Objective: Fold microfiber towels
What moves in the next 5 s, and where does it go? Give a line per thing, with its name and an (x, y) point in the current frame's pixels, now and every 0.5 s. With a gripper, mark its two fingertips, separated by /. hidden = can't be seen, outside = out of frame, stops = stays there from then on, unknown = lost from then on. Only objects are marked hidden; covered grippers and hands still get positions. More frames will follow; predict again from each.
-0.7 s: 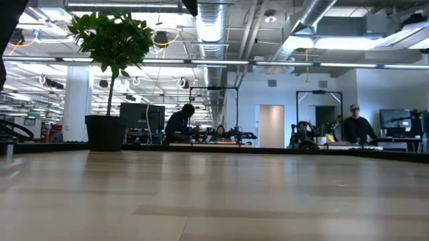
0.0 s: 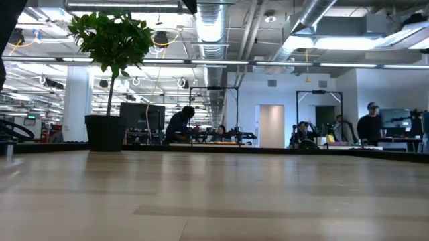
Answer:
robot's left gripper: (194, 6)/(193, 0) outside outside outside (109, 2)/(109, 2) (105, 34)/(105, 34) (106, 44)/(106, 44) (109, 50)/(109, 50) stops
robot's right gripper: outside outside outside outside outside (330, 8)/(329, 9) (331, 48)/(330, 48) (341, 53)/(340, 54) (344, 62)/(340, 63) (345, 69)/(341, 70) (345, 69)/(341, 70)

